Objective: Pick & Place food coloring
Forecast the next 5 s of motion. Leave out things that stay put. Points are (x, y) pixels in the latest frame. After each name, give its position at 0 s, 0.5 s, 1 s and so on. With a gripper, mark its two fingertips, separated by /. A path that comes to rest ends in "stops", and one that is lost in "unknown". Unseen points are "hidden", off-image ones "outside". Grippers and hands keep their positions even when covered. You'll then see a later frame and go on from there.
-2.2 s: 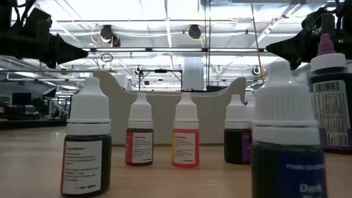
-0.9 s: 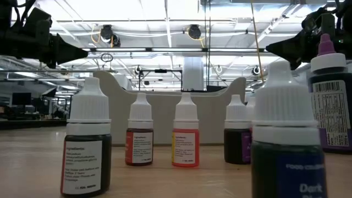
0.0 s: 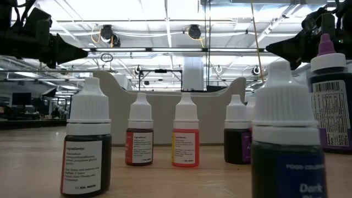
robot's left gripper: (90, 54)/(90, 54) (90, 54)/(90, 54) (90, 50)/(90, 50) (90, 48)/(90, 48) (91, 55)/(91, 55) (92, 63)/(91, 62) stops
robot's right gripper: (268, 63)/(268, 63) (268, 63)/(268, 63) (268, 61)/(268, 61) (270, 49)/(270, 49) (277, 33)/(273, 35) (343, 34)/(313, 48) outside outside outside outside outside

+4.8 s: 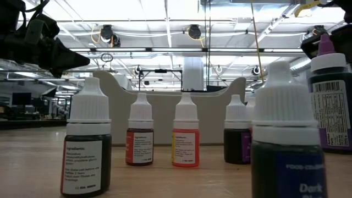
green food coloring bottle: hidden (306, 38) (224, 40) (142, 42) (131, 69) (125, 94) (124, 96) stops
robot's left gripper: (92, 63)/(92, 62) (92, 63)/(92, 62) (92, 63)/(92, 62) (92, 63)/(92, 63) (92, 63)/(92, 63) (92, 64)/(92, 64) (92, 67)/(92, 67) (92, 67)/(92, 67) (93, 68)/(93, 67) (91, 67)/(91, 67) (76, 88)/(75, 88)
robot's right gripper: outside (314, 21)/(301, 28) outside/(197, 6) (146, 27)/(143, 32) (132, 60)/(131, 63) (126, 88)/(125, 90) (119, 88)/(118, 90) (160, 43)/(155, 47) outside outside/(313, 24) (262, 41)/(257, 46)

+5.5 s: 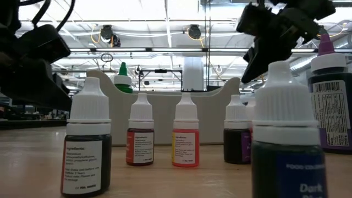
green food coloring bottle: (123, 97) (126, 97) (129, 98) stops
robot's left gripper: (76, 108)/(76, 108) (97, 124)/(97, 124) (113, 123)/(113, 123) (113, 125)/(112, 125) (120, 97)/(120, 97) (124, 83)/(124, 83) stops
robot's right gripper: (244, 88)/(244, 88) (235, 115)/(235, 115) (232, 111)/(232, 111) (252, 107)/(252, 107) (297, 20)/(297, 20) outside outside outside outside outside outside

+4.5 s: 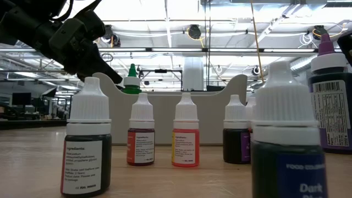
blue-capped food coloring bottle: hidden hidden hidden (152, 16) (139, 58) (133, 69) (129, 70) (128, 84) (127, 96) (126, 97) (125, 98)
robot's left gripper: (124, 81)/(124, 81) (124, 81)/(124, 81) (125, 81)/(125, 81) (94, 103)/(93, 102) (92, 104)/(92, 104) (101, 112)/(100, 112) (103, 128)/(103, 128) stops
robot's right gripper: outside outside outside outside (126, 49)/(129, 53) (123, 58)/(126, 62) (121, 53)/(124, 57) (114, 89)/(118, 90) (109, 84)/(113, 85) (106, 79)/(113, 81) outside/(129, 5)

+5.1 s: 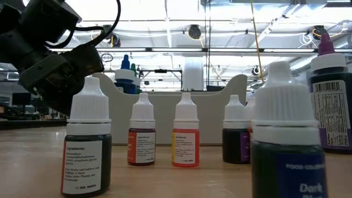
purple-capped food coloring bottle: (332, 96) (332, 96) (332, 96) (332, 96) (332, 96) (323, 72) (291, 32) (225, 62) (158, 93) (150, 101) (151, 102)
robot's left gripper: (103, 129)/(103, 129) (99, 130)/(98, 130) (109, 122)/(109, 122) stops
robot's right gripper: outside outside (344, 15)/(318, 27) outside/(303, 65) outside/(300, 77) (337, 71)/(312, 76) outside (177, 36)/(177, 42) (153, 80)/(155, 82) (148, 96)/(150, 97) (143, 86)/(147, 88)

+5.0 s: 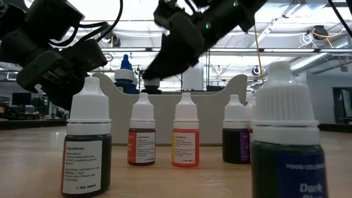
black food coloring bottle: hidden hidden hidden hidden hidden hidden hidden hidden (286, 20) (180, 30) (158, 66)
robot's right gripper: (143, 86)/(147, 88) outside outside outside/(333, 10) outside outside/(346, 54) outside outside outside (172, 8)/(171, 16) (153, 76)/(156, 79)

